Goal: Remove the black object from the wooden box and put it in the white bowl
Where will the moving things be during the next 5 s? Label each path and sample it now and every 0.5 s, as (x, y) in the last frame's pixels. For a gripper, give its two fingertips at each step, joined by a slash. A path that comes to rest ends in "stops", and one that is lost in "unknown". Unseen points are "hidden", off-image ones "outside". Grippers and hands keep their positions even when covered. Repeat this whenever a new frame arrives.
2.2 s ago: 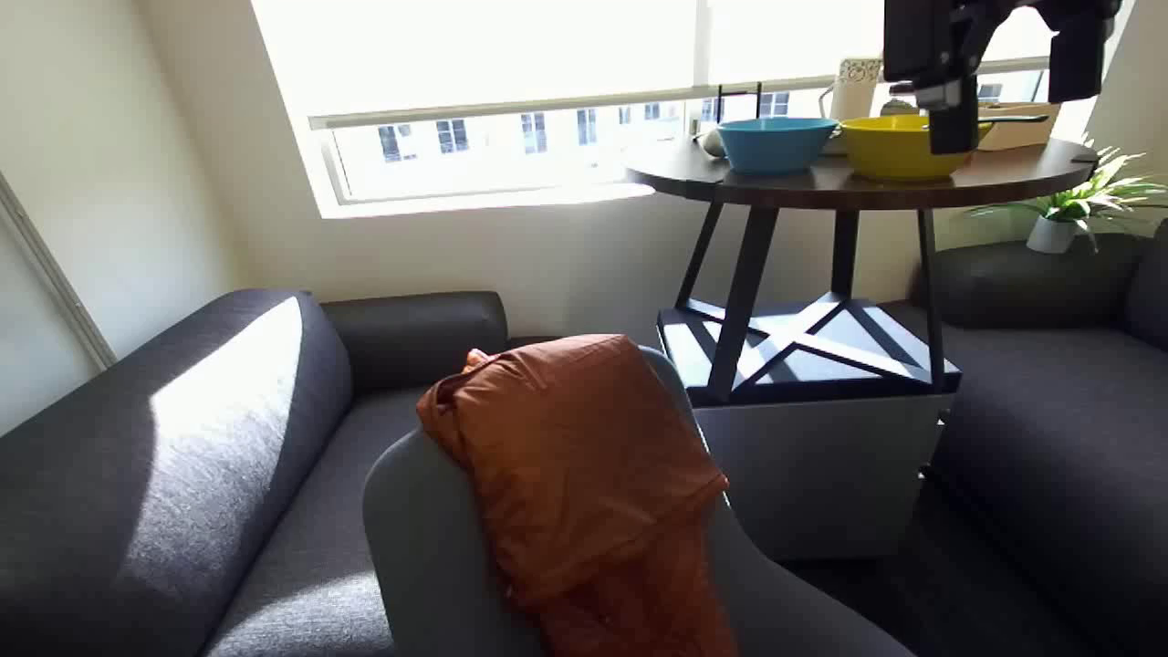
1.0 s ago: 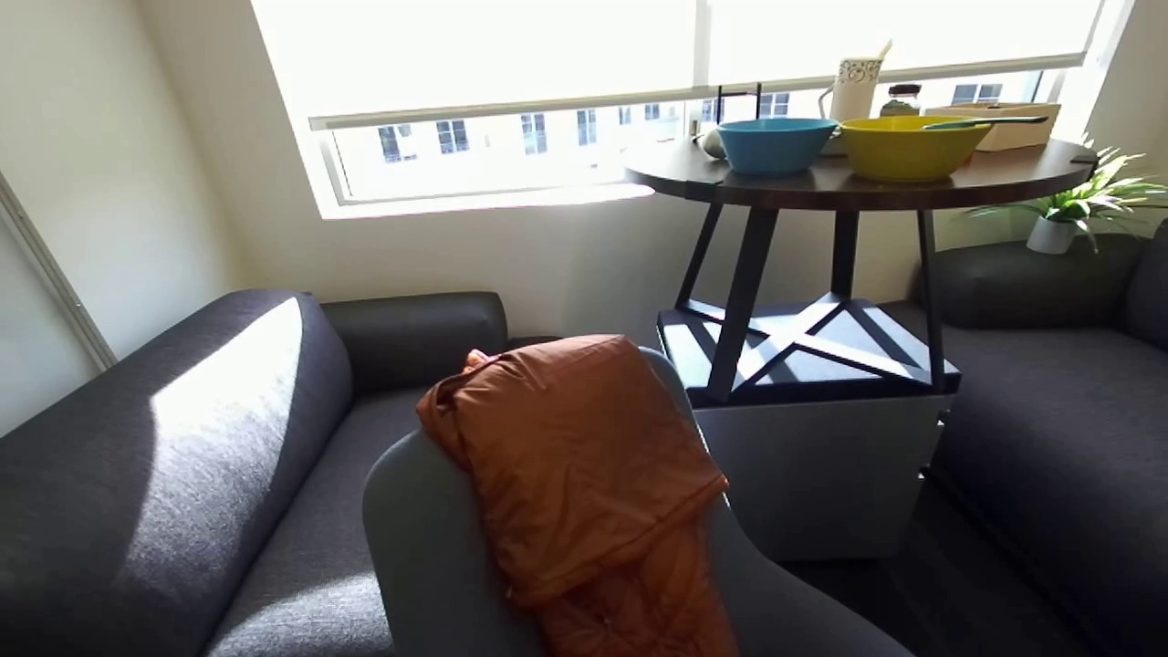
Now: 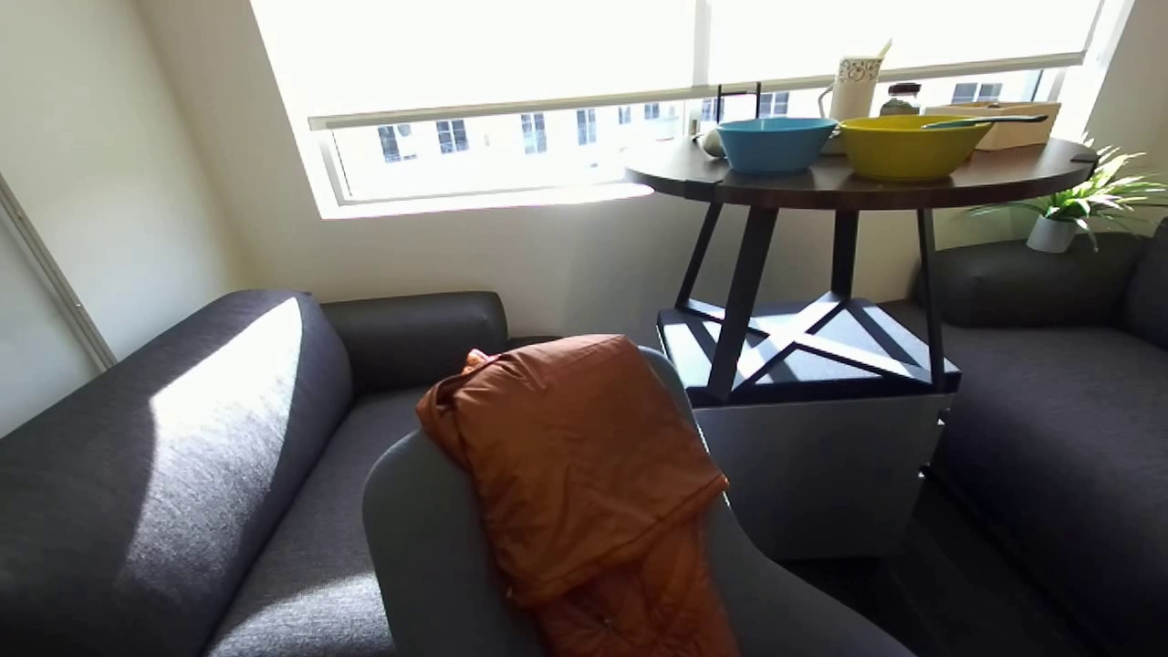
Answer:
gripper: outside outside outside (1071, 2)/outside (1030, 32)/(953, 27) (1011, 37)/(939, 31) (965, 49)/(911, 38) (993, 29)/(941, 24) (1029, 17)/(964, 20) (1038, 35)/(976, 35) (1052, 77)/(991, 78)

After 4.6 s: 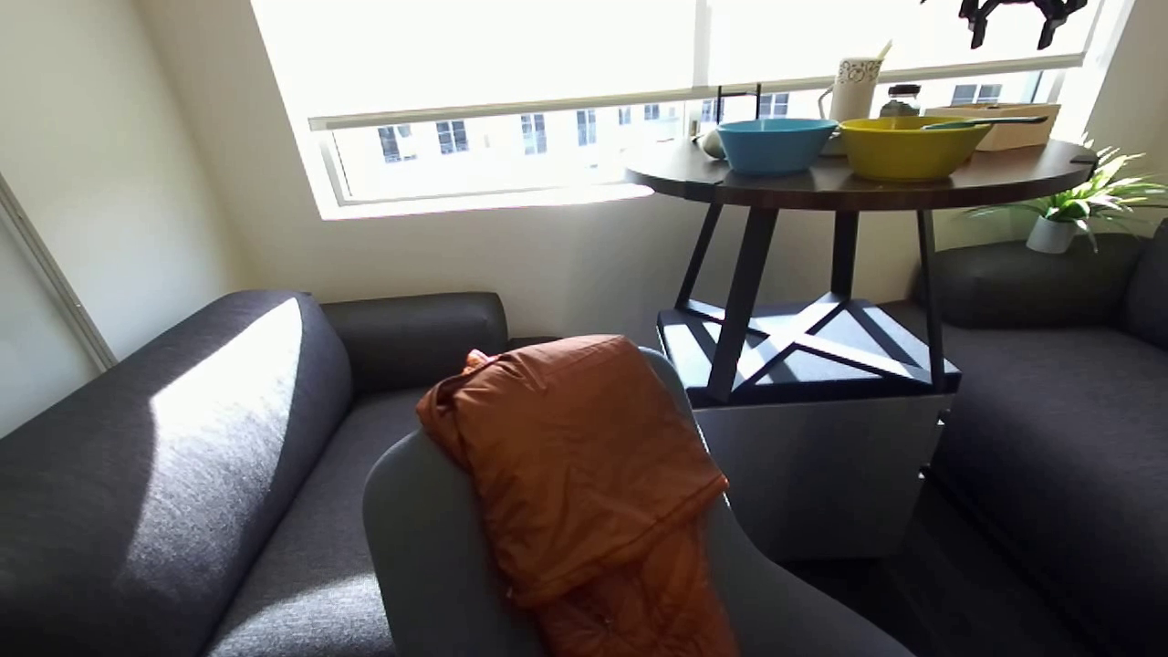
black scoop: hidden hidden hidden hidden hidden hidden hidden hidden hidden (946, 53) (904, 67)
gripper: (1042, 47)/(980, 47) (1049, 76)/(989, 77) (1061, 82)/(994, 84) (1034, 92)/(971, 87) (1012, 100)/(956, 91) (1029, 113)/(974, 107) (1014, 120)/(978, 116) (1002, 110)/(992, 109) (1011, 47)/(1002, 45) (953, 51)/(945, 49) (916, 70)/(908, 68)

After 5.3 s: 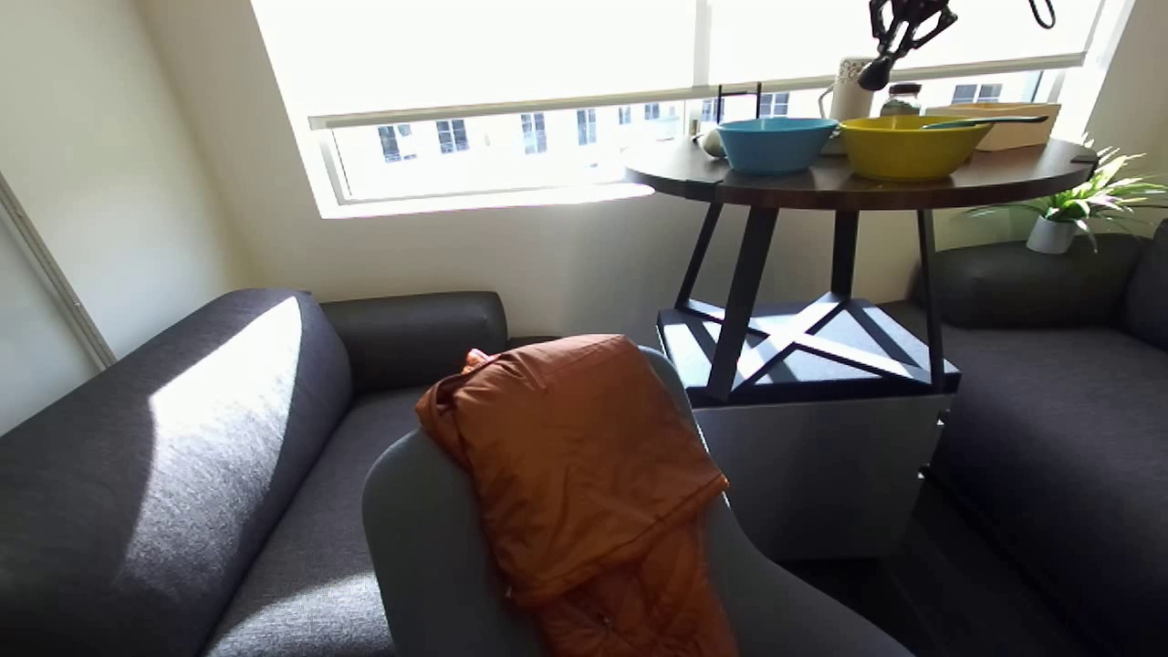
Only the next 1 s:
black scoop: (878, 71) (842, 122) (840, 126)
gripper: (887, 74)/(880, 71) (882, 82)/(854, 74) (957, 50)/(902, 39)

